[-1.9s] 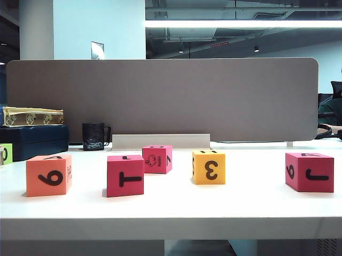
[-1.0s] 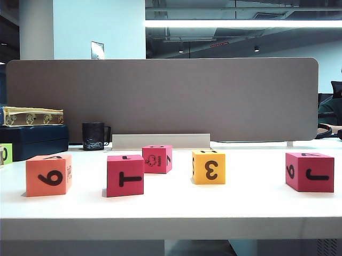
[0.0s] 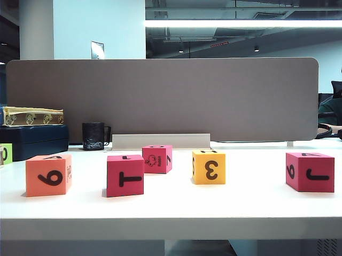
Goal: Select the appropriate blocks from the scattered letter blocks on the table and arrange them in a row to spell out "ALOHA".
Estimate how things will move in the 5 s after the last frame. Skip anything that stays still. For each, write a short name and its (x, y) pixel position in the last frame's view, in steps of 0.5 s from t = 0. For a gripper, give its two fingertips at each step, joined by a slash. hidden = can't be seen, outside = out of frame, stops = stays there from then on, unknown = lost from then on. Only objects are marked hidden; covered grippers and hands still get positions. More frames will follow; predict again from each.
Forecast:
robot's left gripper: outside outside (2, 43)/(3, 42) (39, 33)/(40, 32) (71, 63)/(72, 63) (80, 64)/(81, 64) (124, 87)/(132, 83) (137, 118)/(158, 111) (138, 133)/(166, 126) (143, 147)/(174, 141) (148, 156)/(176, 152)
robot's right gripper: outside outside (315, 48)/(316, 50) (286, 1)/(287, 3) (276, 16)/(277, 17) (247, 15)/(248, 16) (237, 40)/(238, 41) (235, 38)/(245, 46) (236, 39)/(252, 51) (239, 42)/(256, 53) (240, 42)/(257, 54)

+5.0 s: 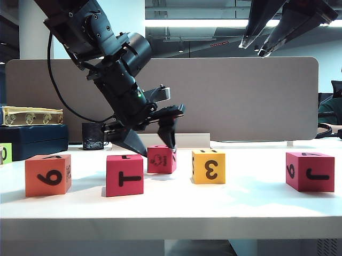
pink block with rabbit picture: (162, 159) (168, 161) (170, 162) (177, 165) (177, 166) stops
robot's left gripper: (148, 156)/(176, 152) (156, 156)/(178, 154) (157, 157)/(181, 153) (166, 160)/(191, 157) (156, 164)/(197, 159) (164, 129)/(203, 121) (124, 120)/(161, 119) (113, 117)/(126, 117) (109, 156)/(117, 156) (119, 166)/(121, 166) (117, 175)/(119, 176)
robot's right gripper: (240, 42)/(257, 54) (240, 42)/(257, 54) (240, 42)/(257, 54) (242, 43)/(259, 55) (243, 44)/(259, 55) (243, 44)/(259, 55) (244, 45)/(261, 56) (266, 41)/(268, 42) (276, 13)/(277, 14) stops

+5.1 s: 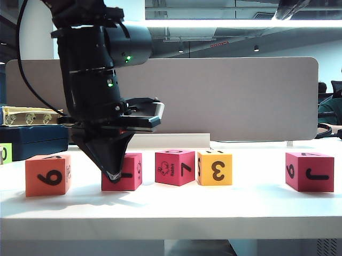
pink block with letter T: (122, 172) (128, 168) (130, 167) (131, 167) (131, 167) (131, 167) (131, 167) (131, 167) (131, 167) (142, 167) (147, 168)
robot's left gripper: (115, 181)/(117, 181) (124, 174)/(125, 174) (131, 170)/(132, 170) (125, 137)/(126, 137) (100, 102)/(101, 102) (88, 116)/(89, 116) (91, 145)/(92, 145) (98, 166)/(99, 166) (115, 174)/(116, 174) (131, 169)/(132, 169) (135, 170)/(135, 170)
robot's right gripper: (278, 14)/(279, 15) (278, 14)/(279, 15) (271, 25)/(273, 26) (256, 60)/(258, 61) (246, 103)/(247, 104) (239, 123)/(240, 123) (239, 148)/(240, 149) (234, 157)/(235, 158) (225, 159)/(226, 159) (218, 157)/(219, 157) (217, 157)/(218, 157)

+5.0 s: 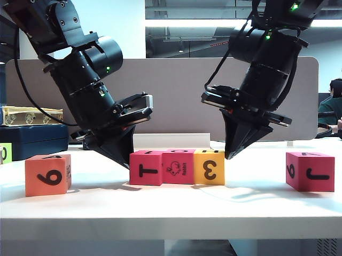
robot's left gripper: (135, 170)/(135, 170) (138, 171)/(139, 171) (131, 172)/(132, 172) (121, 148)/(122, 148) (127, 140)/(128, 140) (145, 156)/(145, 156) (152, 174)/(153, 174) (156, 170)/(157, 170) (155, 179)/(156, 179) (137, 132)/(138, 132) (68, 121)/(70, 121)
robot's right gripper: (217, 157)/(218, 157) (217, 155)/(218, 155) (222, 155)/(223, 155) (228, 154)/(229, 154) (243, 83)/(245, 83) (244, 56)/(245, 57) (242, 56)/(243, 56) (243, 56)/(244, 57) (242, 56)/(243, 57) (242, 56)/(243, 56) (224, 39)/(225, 40)

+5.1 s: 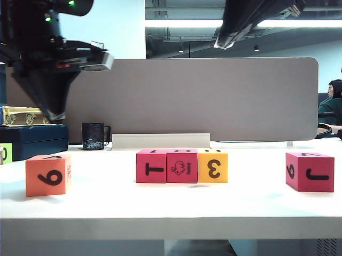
orange block with number 6: (49, 175) (49, 175) (49, 175) (49, 175) (51, 174) (55, 171) (52, 171) (38, 176) (32, 177) (54, 169) (86, 163)
robot's left gripper: (54, 122)/(59, 123) (36, 125)/(68, 124) (30, 130)/(74, 128) (28, 153)/(75, 149) (33, 151)/(72, 148) (29, 161)/(69, 159) (38, 168)/(78, 164) (14, 173)/(54, 175) (11, 171)/(52, 175) (39, 166)/(71, 166) (72, 162)/(97, 161)

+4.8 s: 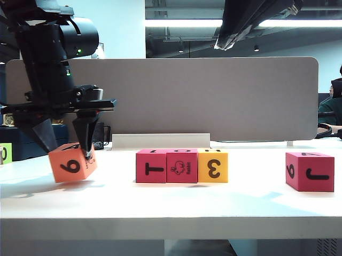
orange block with number 6: (73, 162) (101, 164) (109, 161) (116, 164) (119, 166) (120, 166) stops
robot's left gripper: (57, 160)/(86, 159) (90, 162)/(114, 159) (99, 155)/(122, 153) (101, 163)/(127, 161) (105, 143)/(141, 140) (70, 128)/(86, 133) (77, 164)/(80, 165) (104, 173)/(105, 173) (128, 175)/(129, 175) (101, 187)/(102, 187) (91, 174)/(91, 175)
robot's right gripper: (220, 41)/(221, 42) (217, 39)/(218, 40) (219, 41)/(221, 42) (219, 41)/(221, 41) (220, 41)/(221, 42) (223, 42)/(224, 43) (224, 31)/(225, 32) stops

